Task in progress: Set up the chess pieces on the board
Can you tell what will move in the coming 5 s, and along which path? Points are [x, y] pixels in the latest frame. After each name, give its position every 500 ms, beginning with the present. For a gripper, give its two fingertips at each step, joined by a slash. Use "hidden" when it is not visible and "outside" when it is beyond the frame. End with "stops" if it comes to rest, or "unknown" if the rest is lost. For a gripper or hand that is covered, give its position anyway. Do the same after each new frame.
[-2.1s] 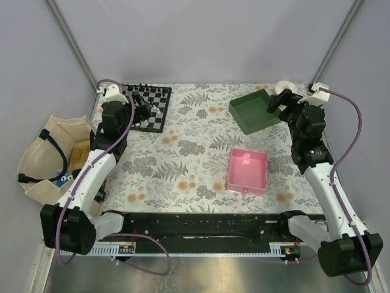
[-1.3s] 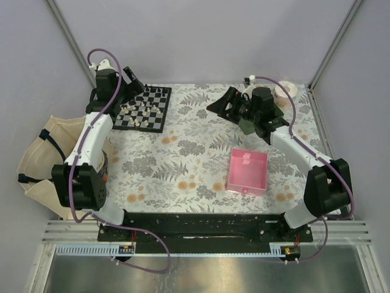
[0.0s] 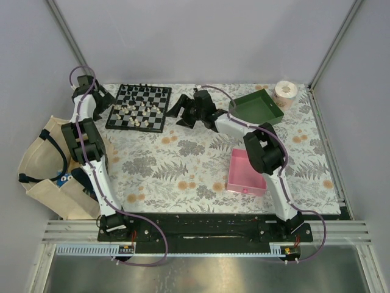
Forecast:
black and white chessboard: [140, 107] [140, 107] [142, 107] [147, 106] [151, 107] [155, 110] [158, 113] [157, 113] [156, 115] [161, 124] [167, 132]
black pawn: [126, 98] [126, 98] [127, 98] [131, 97] [134, 99] [137, 104] [140, 107] [139, 107] [138, 108] [143, 117] [149, 125]
black pawn: [134, 98] [134, 98] [135, 98] [139, 96] [142, 98] [145, 102] [147, 105] [147, 105] [146, 106] [151, 115] [157, 123]
black pawn: [133, 103] [133, 103] [135, 102] [139, 101] [143, 102] [146, 106] [149, 109] [148, 109] [148, 110] [152, 120] [159, 128]
robot's left gripper: [102, 117]/[114, 105] [107, 120]/[119, 108] [109, 120]/[121, 108] [117, 120]/[129, 109] [123, 124]/[135, 113] [128, 129]/[141, 119] [129, 130]/[142, 120] [124, 125]/[138, 114] [128, 128]/[140, 118] [133, 137]/[146, 128] [138, 147]/[152, 138]
robot's right gripper: [166, 115]/[176, 123] [159, 111]/[169, 119] [161, 114]/[171, 123] [164, 113]/[175, 122] [171, 114]/[181, 123] [176, 121]/[187, 129] [182, 109]/[193, 117] [180, 110]/[191, 118] [176, 115]/[187, 123] [182, 126]/[193, 134] [187, 140]/[200, 146]

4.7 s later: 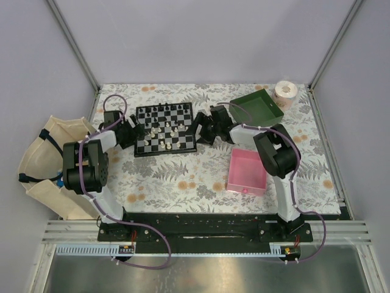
black and white chessboard: [165, 129] [170, 135] stops
black pawn: [146, 121] [151, 128] stops
black pawn: [154, 120] [160, 126] stops
black pawn: [155, 125] [161, 131] stops
robot's left gripper: [135, 143]/[148, 133] [140, 150]/[154, 141] [137, 146]/[152, 136] [139, 146]/[153, 137] [135, 144]/[150, 134] [125, 111]/[145, 105] [123, 117]/[141, 110] [141, 125]/[152, 122] [144, 125]/[153, 123] [148, 129]/[154, 128] [147, 130]/[153, 129]
robot's right gripper: [184, 134]/[196, 141] [189, 140]/[203, 145] [193, 124]/[209, 128] [192, 128]/[207, 131] [193, 130]/[209, 133] [202, 121]/[219, 123] [227, 121]/[245, 125] [226, 119]/[239, 122] [220, 121]/[232, 124] stops

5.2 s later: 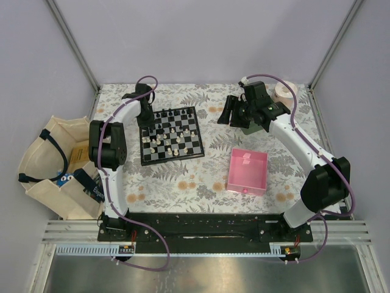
robot's left gripper: [148, 130]/[152, 129] [150, 129]/[151, 128] [152, 110]/[153, 109] [156, 115]/[157, 115] [157, 116]/[158, 115] [157, 119]/[158, 119] [155, 119]/[161, 118] [156, 119]/[162, 118] [156, 122]/[161, 121] stops

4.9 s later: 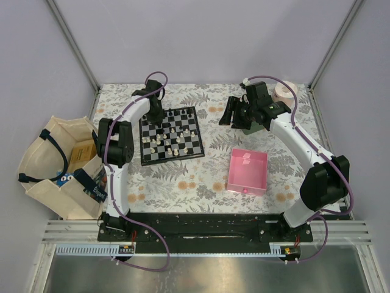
black pawn: [161, 131] [161, 131] [161, 131] [161, 131] [161, 131] [161, 131] [161, 131] [161, 131] [161, 131] [162, 129] [164, 121]
robot's left gripper: [158, 124]/[160, 124] [161, 120]/[162, 120] [163, 113]/[164, 113] [163, 117]/[165, 116] [162, 118]/[166, 117] [161, 117]/[167, 116] [159, 123]/[164, 123] [159, 126]/[164, 126] [160, 128]/[164, 128] [161, 128]/[163, 128] [162, 120]/[163, 120]

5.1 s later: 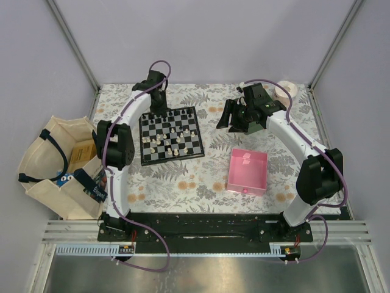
robot's left gripper: [163, 115]/[164, 114] [168, 114]/[169, 114] [169, 114]/[170, 113] [169, 116]/[170, 116] [169, 117]/[171, 117] [169, 117]/[171, 117] [168, 117]/[172, 117] [168, 116]/[173, 115] [163, 117]/[168, 116] [144, 124]/[154, 121] [132, 126]/[148, 119]
robot's right gripper: [217, 127]/[229, 130] [217, 127]/[229, 130] [218, 127]/[229, 130] [218, 128]/[229, 131] [218, 128]/[230, 131] [218, 128]/[230, 131] [218, 128]/[230, 131] [218, 128]/[230, 131] [216, 127]/[228, 130] [188, 119]/[199, 119] [178, 122]/[188, 120]

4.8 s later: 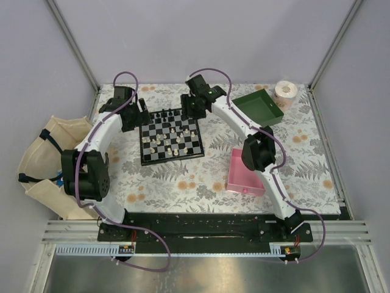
robot's left gripper: [134, 128]/[150, 122] [131, 126]/[147, 120] [132, 126]/[148, 120] [136, 126]/[152, 121] [155, 118]/[170, 116] [162, 126]/[173, 124] [164, 122]/[173, 120] [165, 123]/[173, 121] stops
robot's right gripper: [183, 120]/[193, 119] [175, 124]/[184, 123] [175, 124]/[184, 122] [176, 122]/[185, 121] [204, 97]/[214, 98] [219, 109]/[230, 111] [218, 113]/[228, 114] [219, 114]/[229, 116] stops

